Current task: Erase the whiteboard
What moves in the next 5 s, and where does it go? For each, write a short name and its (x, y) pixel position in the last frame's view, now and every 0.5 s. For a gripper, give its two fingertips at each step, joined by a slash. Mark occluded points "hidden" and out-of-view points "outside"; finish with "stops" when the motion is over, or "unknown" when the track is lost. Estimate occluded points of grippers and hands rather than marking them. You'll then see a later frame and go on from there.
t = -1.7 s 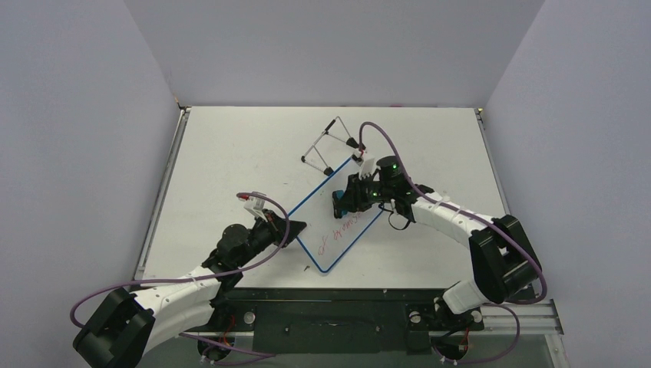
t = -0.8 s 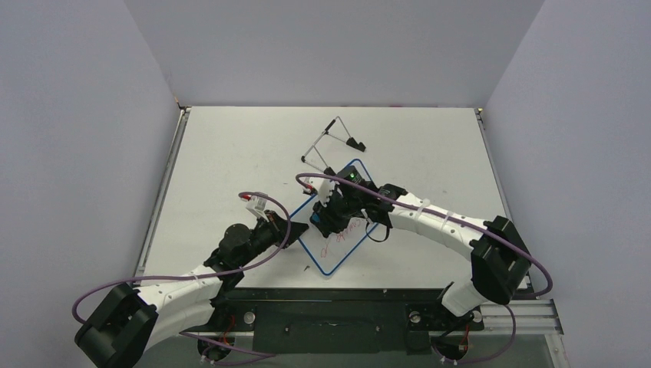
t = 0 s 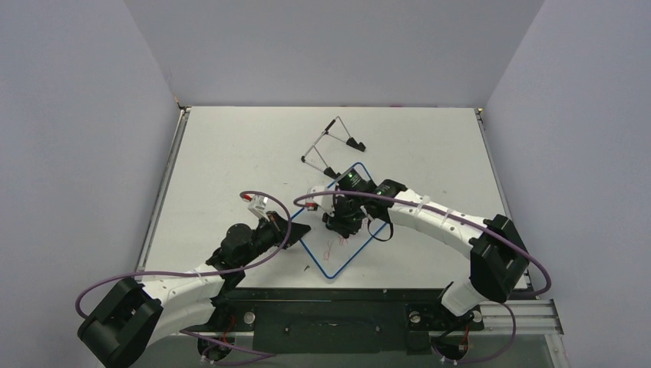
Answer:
blue and black eraser: (339, 227) (357, 229) hidden hidden hidden hidden hidden hidden hidden hidden hidden
robot's right gripper: (340, 229)/(341, 223) (358, 230)/(357, 224) (340, 248)/(338, 243) (340, 255)/(337, 250) (340, 245)/(337, 240) (343, 259)/(340, 254) (342, 245)/(339, 239) (345, 249)/(342, 244) (343, 262)/(340, 257) (347, 238)/(345, 232) (351, 246)/(349, 240)

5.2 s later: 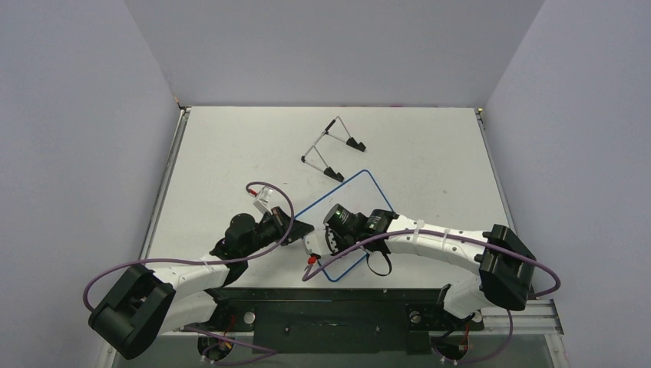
robot's right gripper: (349, 236)/(347, 231) (356, 260)/(353, 255) (352, 260)/(349, 255) (356, 262)/(353, 257) (350, 265)/(346, 261) (356, 259)/(353, 254) (356, 236)/(354, 230) (356, 254)/(353, 249) (352, 252)/(350, 247) (355, 244)/(353, 239) (355, 236)/(353, 230)

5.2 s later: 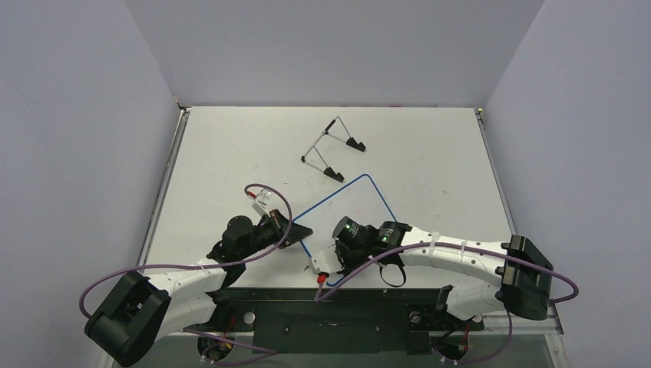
blue-framed whiteboard: (346, 230) (346, 230) (346, 227) (345, 222) (341, 218) (339, 219) (336, 218) (332, 216) (330, 213) stops
blue and black eraser: hidden (341, 228) (332, 225) (348, 203) (344, 210) (360, 205) (366, 205) (360, 213) (358, 217) (356, 211) (352, 211)
robot's left gripper: (311, 229)/(311, 229) (311, 229)/(311, 229) (311, 229)/(311, 229) (310, 225)/(311, 225) (306, 225)/(307, 225) (305, 227)/(306, 227) (301, 223)/(302, 224) stops
robot's right gripper: (351, 253)/(349, 248) (350, 222)/(350, 217) (331, 232)/(331, 227) (352, 193)/(355, 190) (344, 218)/(346, 214) (367, 202)/(371, 199) (366, 223)/(369, 219) (374, 209)/(378, 206) (360, 220)/(363, 217) (356, 216)/(359, 213) (356, 212)/(360, 209)

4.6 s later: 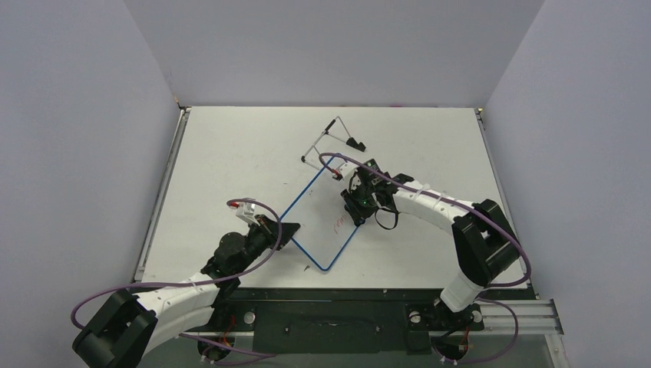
blue and black eraser: (353, 211) (351, 211) (351, 212) (350, 212) (344, 223) (343, 230) (345, 227) (335, 235) (343, 223) (346, 221) (337, 229)
robot's right gripper: (354, 215)/(357, 212) (347, 220)/(351, 216) (358, 210)/(362, 207) (347, 219)/(350, 215) (343, 231)/(346, 227) (351, 227)/(354, 224) (352, 221)/(355, 218) (335, 239)/(337, 235) (339, 234)/(341, 230) (349, 221)/(352, 218) (340, 230)/(342, 226)

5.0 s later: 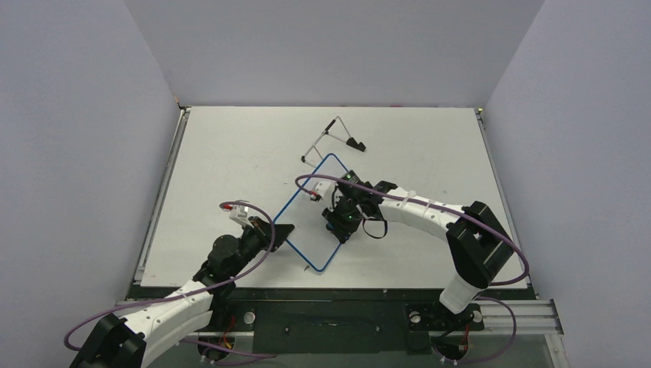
blue-framed whiteboard: (322, 212) (322, 212) (318, 208) (318, 209) (316, 209) (314, 208) (315, 206) (318, 206) (319, 202) (313, 191) (312, 192)
blue and black eraser: (337, 229) (334, 235) (342, 223) (326, 255) (324, 263) (323, 268) (328, 259) (336, 237) (340, 220) (337, 211) (329, 235)
robot's left gripper: (292, 224)/(293, 224) (292, 224)/(292, 224) (288, 222)/(289, 222) (288, 223)/(289, 223) (284, 220)/(285, 220) (284, 220)/(285, 220) (284, 220)/(285, 220) (288, 219)/(289, 219) (288, 216)/(289, 216) (281, 209)/(281, 209) (280, 210)/(281, 209)
robot's right gripper: (338, 233)/(340, 229) (336, 235)/(338, 231) (342, 228)/(344, 224) (330, 254)/(331, 249) (347, 227)/(350, 224) (331, 255)/(332, 251) (333, 247)/(335, 244) (353, 204)/(356, 199) (321, 241)/(322, 235) (346, 204)/(349, 199) (326, 243)/(327, 238)

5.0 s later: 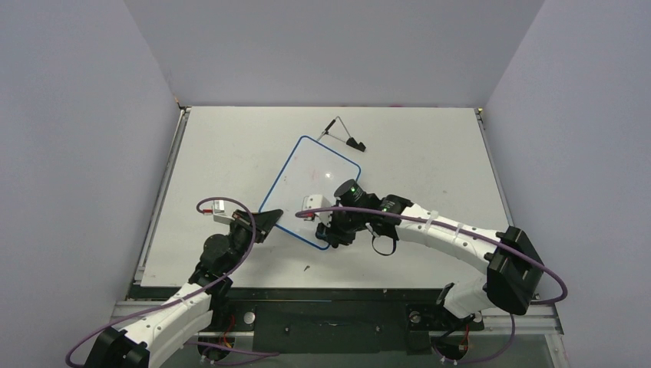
blue-framed whiteboard: (312, 192) (313, 198) (319, 205) (320, 205) (329, 210) (334, 218) stops
blue and black eraser: (329, 236) (339, 213) (330, 232) (359, 191) (318, 224) (347, 209) (361, 210) (365, 224) (370, 229) (364, 240) (352, 251)
robot's left gripper: (280, 210)/(280, 209) (282, 213)/(282, 212) (286, 217)/(286, 216) (288, 216)/(288, 216) (294, 220)/(295, 219) (298, 223)/(299, 223) stops
robot's right gripper: (328, 239)/(328, 234) (335, 221)/(337, 216) (331, 235)/(333, 230) (356, 199)/(359, 195) (318, 228)/(319, 223) (358, 194)/(361, 191) (359, 212)/(361, 208) (368, 227)/(366, 221) (371, 231)/(368, 226) (362, 239)/(359, 234) (355, 252)/(351, 248)

